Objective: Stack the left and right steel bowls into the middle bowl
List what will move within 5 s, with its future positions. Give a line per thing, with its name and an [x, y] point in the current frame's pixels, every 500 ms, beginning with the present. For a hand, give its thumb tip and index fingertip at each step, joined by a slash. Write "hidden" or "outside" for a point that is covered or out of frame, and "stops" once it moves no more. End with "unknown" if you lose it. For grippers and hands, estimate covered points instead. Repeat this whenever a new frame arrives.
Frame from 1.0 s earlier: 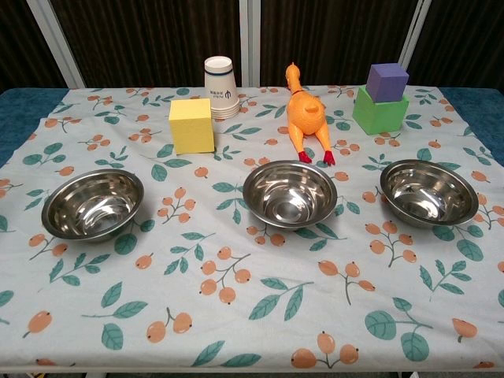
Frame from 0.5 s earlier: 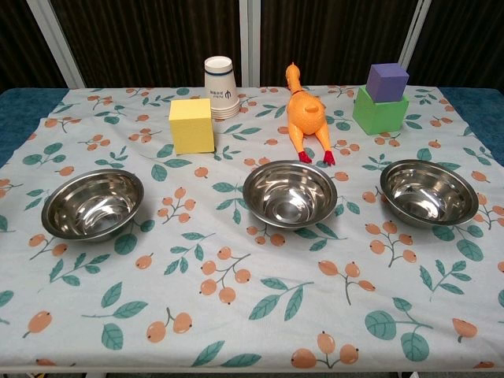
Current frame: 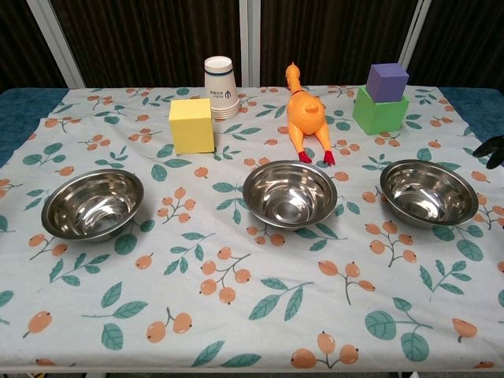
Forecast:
steel bowl: [429, 194] [429, 194] [429, 194] [434, 194] [424, 179] [342, 160] [290, 183] [292, 196] stops
left robot hand: outside outside outside outside outside outside outside outside outside [33, 255]/[83, 209] [55, 251]/[95, 217]
right robot hand: [502, 218]/[473, 155] [458, 237]/[424, 182] [435, 232]/[421, 206] [430, 230]/[424, 214] [415, 217]/[413, 198] [340, 203]/[335, 183] [311, 218]/[296, 199] [335, 215]/[287, 153] [365, 161]/[317, 86] [400, 115]/[361, 33] [417, 103]/[392, 27]

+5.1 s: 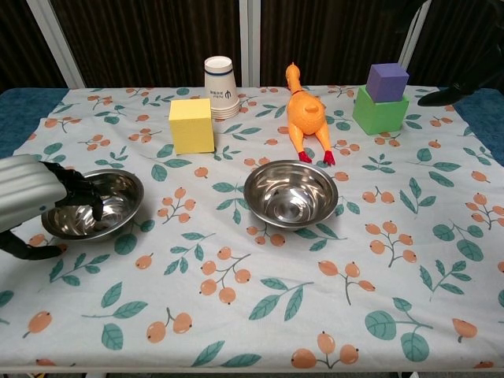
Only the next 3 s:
steel bowl: [93, 206] [88, 205] [112, 195] [164, 178] [246, 173] [280, 187] [291, 194]
left robot hand: [61, 250]/[98, 219] [74, 243]/[87, 228] [94, 230]/[92, 217] [149, 218]/[146, 206] [223, 208]/[233, 190] [244, 209]/[289, 173] [138, 187]/[180, 137]
right robot hand: [419, 102]/[398, 28] [428, 87]/[413, 20] [434, 87]/[420, 19] [456, 60]/[444, 6] [480, 33]/[469, 0] outside outside

